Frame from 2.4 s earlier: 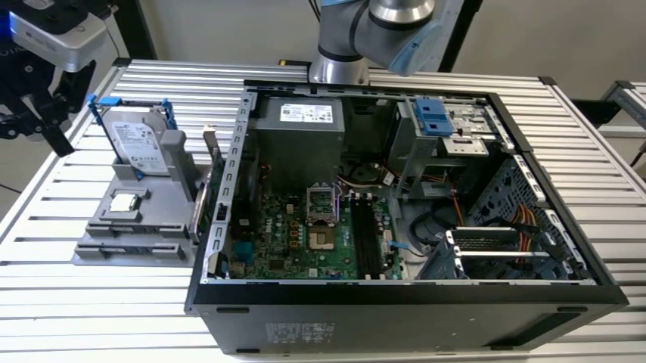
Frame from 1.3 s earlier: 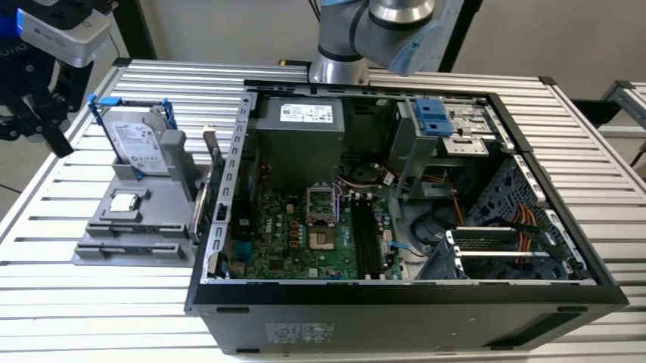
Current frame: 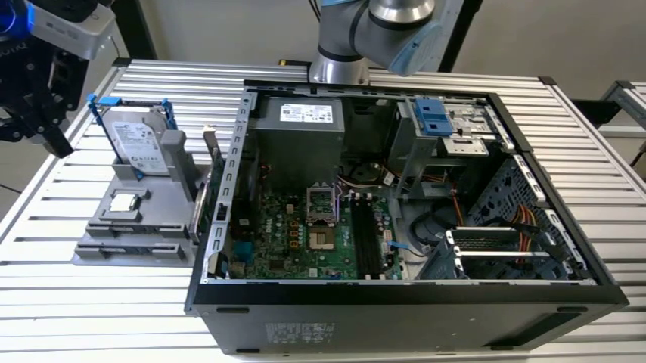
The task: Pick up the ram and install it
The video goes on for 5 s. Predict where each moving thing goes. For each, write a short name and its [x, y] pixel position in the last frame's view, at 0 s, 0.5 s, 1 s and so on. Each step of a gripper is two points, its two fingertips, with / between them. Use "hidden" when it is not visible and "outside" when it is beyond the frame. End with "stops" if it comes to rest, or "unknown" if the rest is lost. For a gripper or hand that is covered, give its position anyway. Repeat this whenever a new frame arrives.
gripper: [61, 150]/[61, 150] [61, 151]/[61, 151] [61, 151]/[61, 151] [61, 151]/[61, 151] [61, 151]/[61, 151] [63, 152]/[63, 152] [63, 152]/[63, 152] [63, 152]/[63, 152] [63, 153]/[63, 153] [63, 153]/[63, 153] [77, 117]/[32, 175]

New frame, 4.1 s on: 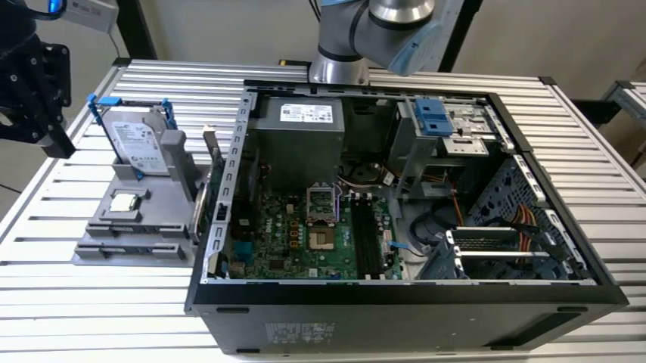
gripper: [63, 152]/[63, 152] [69, 137]/[49, 162] [77, 117]/[32, 175] [77, 117]/[32, 175] [77, 117]/[33, 175] [78, 119]/[35, 177] [80, 120]/[39, 178] [80, 122]/[43, 180] [82, 124]/[47, 182] [87, 127]/[54, 185] [91, 129]/[60, 187]

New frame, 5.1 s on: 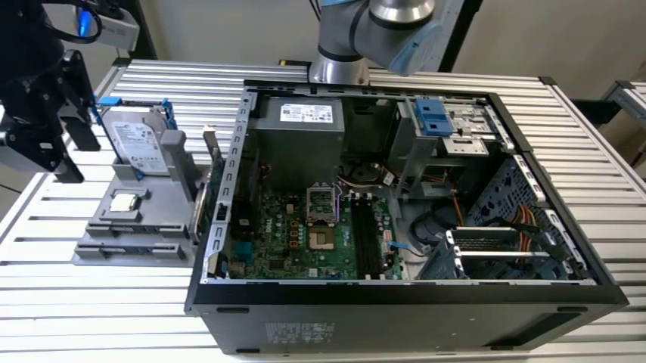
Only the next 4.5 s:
gripper: [92, 130]/[61, 187] [94, 131]/[65, 188] [97, 133]/[69, 189] [100, 134]/[73, 190] [103, 136]/[77, 191] [105, 137]/[80, 192] [106, 139]/[81, 194] [107, 141]/[82, 196] stops

